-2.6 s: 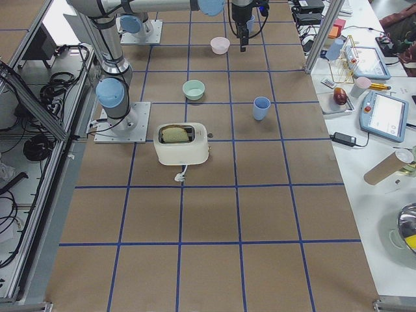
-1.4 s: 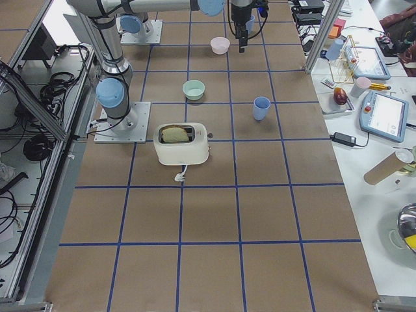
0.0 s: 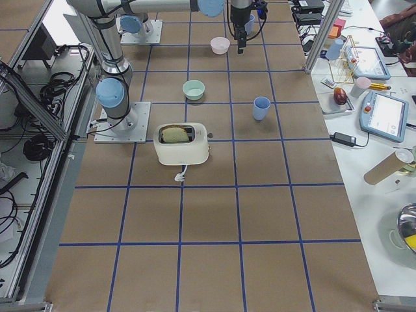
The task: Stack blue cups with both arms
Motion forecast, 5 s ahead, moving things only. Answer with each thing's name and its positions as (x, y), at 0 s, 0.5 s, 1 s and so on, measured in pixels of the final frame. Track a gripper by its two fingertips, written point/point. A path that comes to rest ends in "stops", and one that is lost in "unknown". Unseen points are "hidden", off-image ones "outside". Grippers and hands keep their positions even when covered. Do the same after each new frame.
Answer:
blue cup: (248, 24) (248, 24) (248, 24) (248, 24) (248, 24) hidden hidden hidden hidden (238, 57) (236, 61)
left gripper: outside outside outside outside outside outside outside (249, 25)/(249, 22) (244, 38)/(244, 35) (238, 53)/(238, 50) (235, 57)/(235, 54)
right gripper: (240, 54)/(240, 50) (240, 54)/(240, 50) (240, 54)/(240, 50) (240, 55)/(240, 51) (240, 55)/(240, 51) (245, 64)/(244, 60) (251, 78)/(251, 74) (258, 92)/(257, 88) (265, 102)/(264, 98) (272, 112)/(271, 107) (269, 113)/(268, 109)

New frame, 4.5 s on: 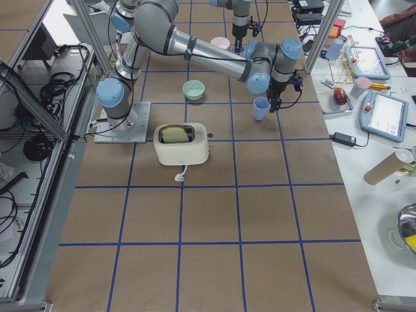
blue cup: (261, 108) (261, 108) (261, 108) (261, 108) (261, 94) (254, 79) (247, 63) (240, 50) (238, 50) (236, 51) (235, 53)
blue cup: (238, 57) (236, 61) (234, 66) stops
left gripper: (237, 54)/(237, 51) (235, 57)/(235, 54) (234, 59)/(234, 56) (239, 43)/(239, 39) (233, 8)/(233, 5) outside outside outside outside outside outside
right gripper: (272, 112)/(272, 108) (268, 113)/(268, 109) (264, 114)/(264, 109) (264, 112)/(264, 109) (265, 98)/(265, 95) (256, 81)/(256, 79) (248, 65)/(248, 63) (241, 51)/(241, 49) (239, 51)/(239, 49) stops

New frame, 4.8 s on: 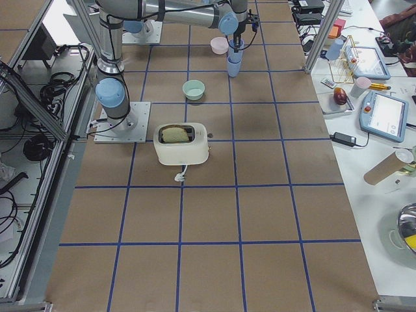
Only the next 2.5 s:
right gripper: (236, 53)/(236, 50) (241, 56)/(241, 52) (246, 59)/(245, 55) (248, 61)/(248, 56) (242, 60)/(242, 56) (239, 60)/(239, 55)

